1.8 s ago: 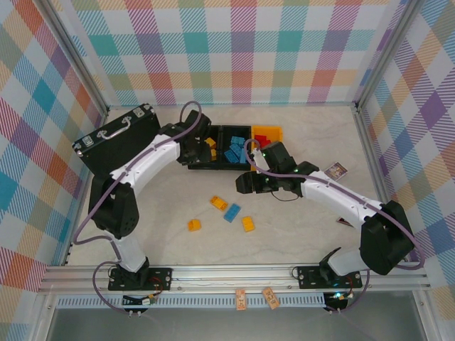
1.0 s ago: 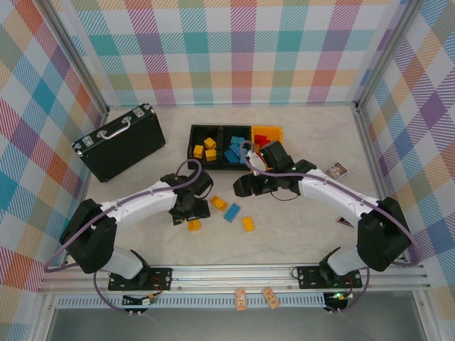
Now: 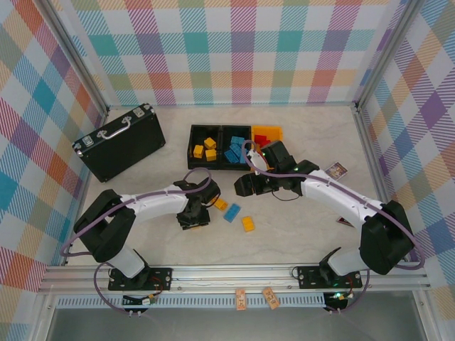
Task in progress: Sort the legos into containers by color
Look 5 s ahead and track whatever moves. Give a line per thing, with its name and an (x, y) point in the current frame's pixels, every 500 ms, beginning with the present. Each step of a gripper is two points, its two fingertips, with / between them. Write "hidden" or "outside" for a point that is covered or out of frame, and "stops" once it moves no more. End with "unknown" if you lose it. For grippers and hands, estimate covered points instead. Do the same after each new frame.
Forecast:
small rounded yellow lego brick: (194, 224) hidden hidden hidden (200, 139) stops
robot's left gripper: (191, 225)/(200, 223) (192, 188)/(201, 185) (192, 159)/(200, 157) (194, 141)/(202, 139) (192, 136)/(205, 133) (198, 141)/(212, 139) (200, 165)/(214, 162) (189, 206)/(202, 203) (185, 215)/(198, 212) (182, 218)/(194, 213) (180, 220)/(192, 214)
robot's right gripper: (235, 190)/(246, 188) (236, 189)/(247, 187) (237, 183)/(249, 182) (239, 180)/(251, 179) (241, 180)/(253, 180) (244, 184)/(256, 183) (248, 201)/(261, 199) (243, 221)/(257, 219) (243, 224)/(250, 223) (223, 197)/(230, 195) (209, 158)/(216, 157)

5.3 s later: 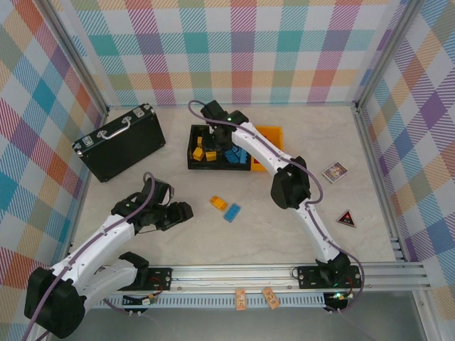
robot's right gripper: (207, 149)/(214, 149) (204, 146)/(211, 146) (199, 149)/(210, 149) (202, 154)/(214, 154) (210, 184)/(224, 179) (208, 200)/(221, 193) (214, 210)/(222, 204) (215, 208)/(221, 204) (215, 205)/(220, 202) (206, 157)/(211, 155) (205, 147)/(211, 146)

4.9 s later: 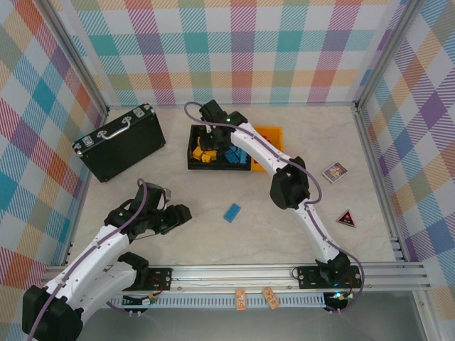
blue lego brick: (232, 212) (232, 212) (232, 212) (232, 212) (232, 212) (232, 213) (233, 214) (233, 196) (235, 160) (233, 143) (228, 142)
robot's left gripper: (178, 223)/(189, 216) (178, 224)/(190, 218) (181, 220)/(192, 213) (186, 214)/(197, 208) (187, 214)/(198, 208) (186, 216)/(197, 210) (185, 219)/(196, 214) (188, 215)/(199, 209) (197, 197)/(207, 191) stops
robot's right gripper: (205, 147)/(211, 146) (204, 142)/(213, 141) (209, 146)/(221, 145) (225, 158)/(241, 160) (228, 192)/(246, 197) (226, 207)/(242, 211) (231, 212)/(238, 214) (231, 196)/(238, 197) (235, 149)/(242, 150) (233, 137)/(238, 139) (227, 136)/(236, 139)

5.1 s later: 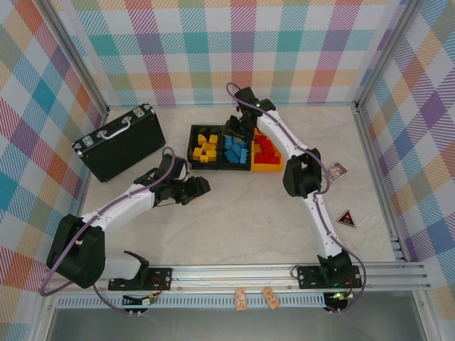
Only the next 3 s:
robot's left gripper: (198, 196)/(209, 190) (199, 194)/(209, 188) (193, 174)/(213, 166) (171, 159)/(195, 154) (132, 174)/(157, 167) (139, 171)/(163, 167) (140, 168)/(164, 164)
robot's right gripper: (227, 135)/(236, 139) (231, 133)/(243, 136) (249, 152)/(269, 153) (281, 160)/(307, 162) (310, 165)/(336, 170) (306, 165)/(330, 167) (304, 164)/(327, 165)

